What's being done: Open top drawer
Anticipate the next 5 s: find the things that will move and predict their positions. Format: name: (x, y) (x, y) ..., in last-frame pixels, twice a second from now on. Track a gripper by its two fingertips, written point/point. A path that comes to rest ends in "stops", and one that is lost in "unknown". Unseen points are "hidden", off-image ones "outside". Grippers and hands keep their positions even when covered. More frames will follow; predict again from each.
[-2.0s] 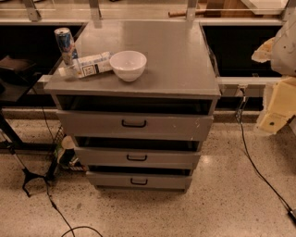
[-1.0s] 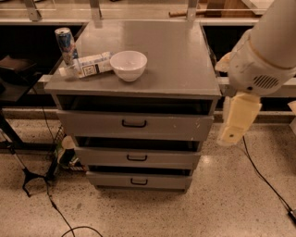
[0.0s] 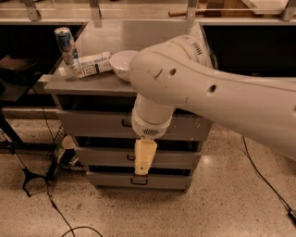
robot gripper with yellow fingers: (141, 106)/(141, 174) (126, 107)/(124, 168) (117, 108)/(113, 165) (118, 108)/(112, 164) (120, 109)/(113, 164) (123, 111)/(116, 166) (126, 112)/(118, 168) (127, 113)/(121, 169) (127, 115)/(121, 172) (127, 118)/(122, 177) (130, 124)/(122, 184)

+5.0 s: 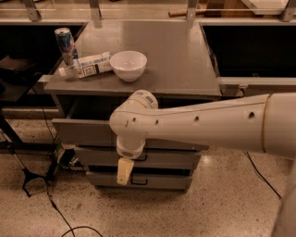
grey top drawer: (133, 124) (133, 126) (133, 128) (133, 130) (132, 132) stops
robot gripper with yellow fingers: (130, 124)/(122, 184) (133, 128)/(122, 190) (135, 132)/(122, 195) (137, 138)/(123, 202) (139, 146)/(123, 208) (140, 150)/(123, 211) (140, 148)/(122, 210) (138, 142)/(120, 203) (136, 137)/(120, 197) (135, 134)/(122, 192) (134, 129)/(123, 186)

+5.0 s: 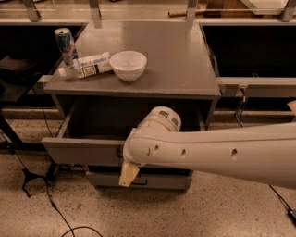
grey top drawer: (132, 133) (132, 133) (132, 133) (131, 135) (131, 139) (130, 143) (129, 147) stops
robot gripper with yellow fingers: (134, 129)/(123, 186) (137, 132)/(126, 190) (140, 134)/(130, 194) (142, 139)/(134, 201) (146, 147)/(138, 212) (152, 156)/(144, 225) (155, 164)/(147, 234) (163, 170)/(154, 235) (173, 181)/(160, 235) (182, 168)/(158, 233) (184, 148)/(156, 214)

